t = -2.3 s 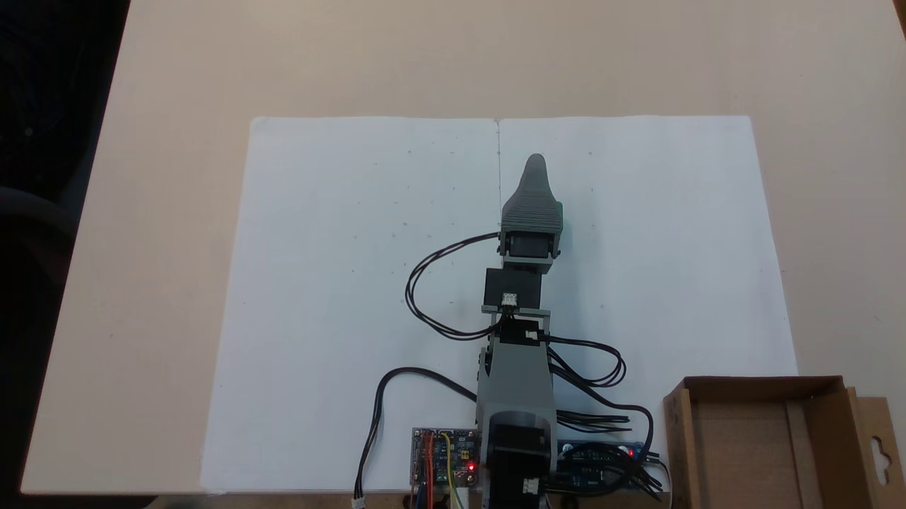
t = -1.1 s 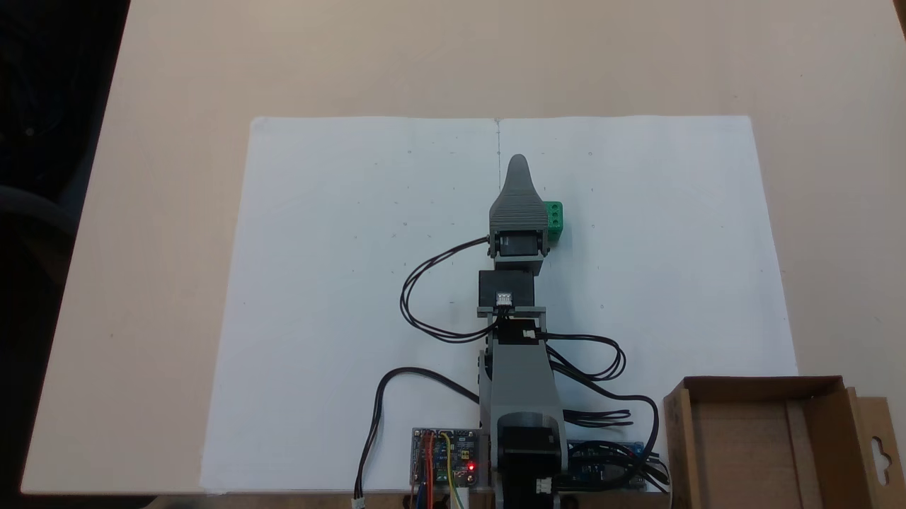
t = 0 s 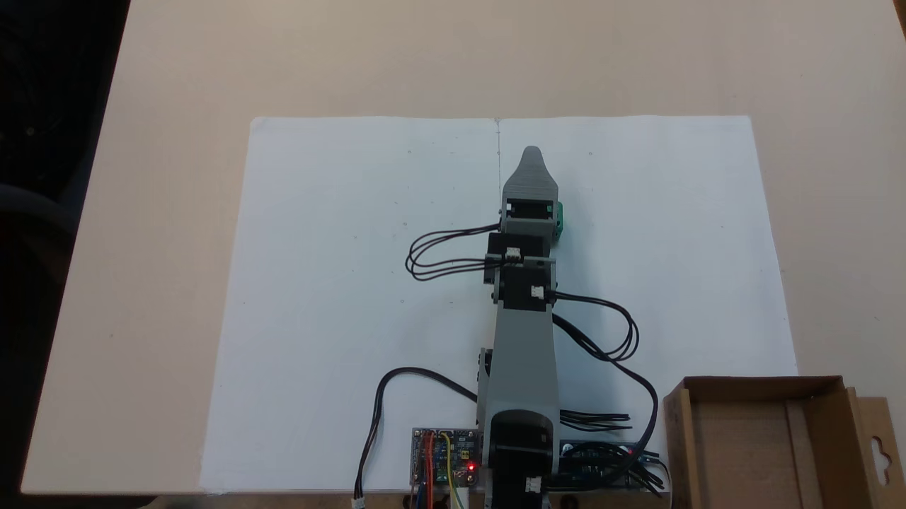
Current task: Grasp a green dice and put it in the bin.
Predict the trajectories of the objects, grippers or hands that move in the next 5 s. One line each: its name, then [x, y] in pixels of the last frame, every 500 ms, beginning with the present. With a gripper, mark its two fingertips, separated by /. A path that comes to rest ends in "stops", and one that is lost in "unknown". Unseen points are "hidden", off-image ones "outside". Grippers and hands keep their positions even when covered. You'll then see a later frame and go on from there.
gripper: [529, 131]/[525, 173] [526, 150]/[523, 201] [527, 161]/[529, 209] [532, 165]/[533, 210] [530, 171]/[532, 215] [532, 173]/[533, 216] [538, 176]/[538, 218] [542, 180]/[541, 220] [547, 179]/[545, 217] [547, 190]/[545, 217] [550, 197]/[548, 218]

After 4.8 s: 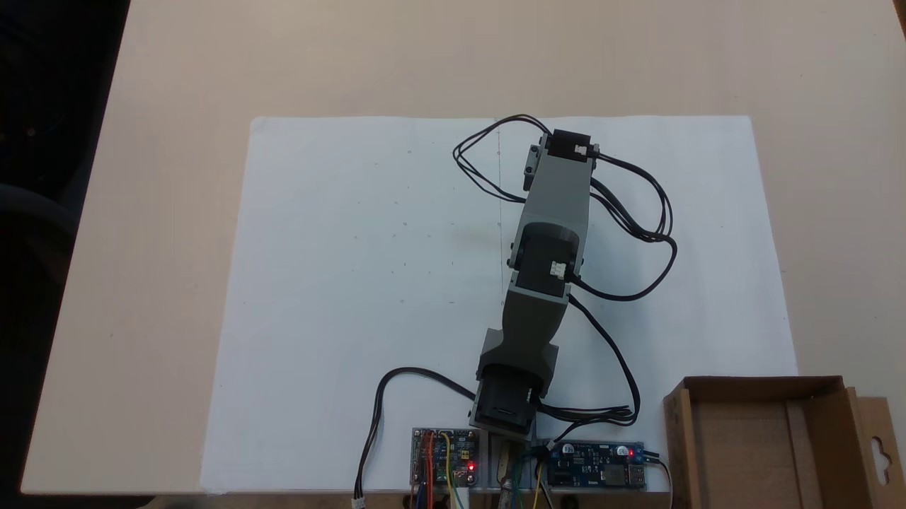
gripper: [549, 197]/[548, 218] [574, 163]/[571, 185] [795, 166]/[767, 182] [889, 325]/[851, 326] [862, 422]/[826, 416] [847, 441]/[813, 438] [862, 441]/[797, 436] outside/[865, 357] [807, 47]/[756, 94] [565, 105]/[549, 154] [516, 182]/[515, 225]

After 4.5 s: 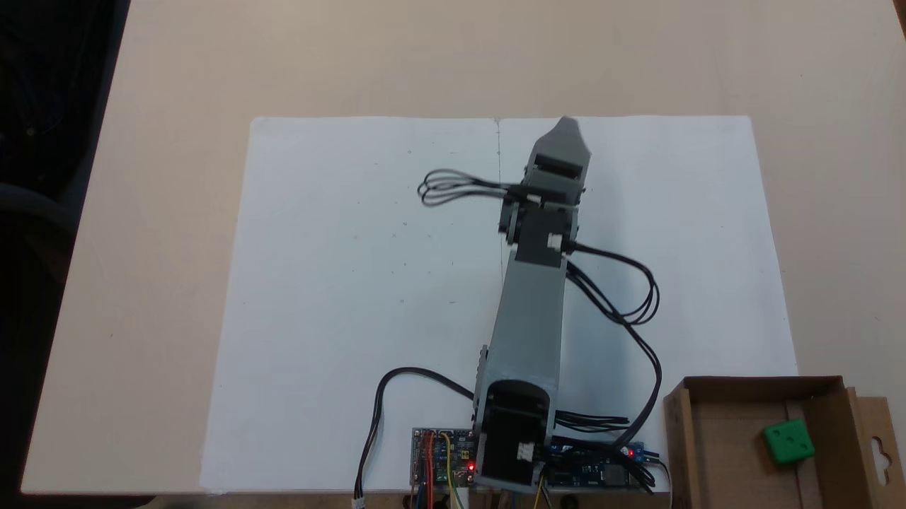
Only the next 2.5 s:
gripper: [565, 105]/[549, 154] [516, 182]/[515, 225] [509, 182]/[509, 217] [512, 163]/[512, 192] [519, 157]/[518, 177] [519, 157]/[518, 177]

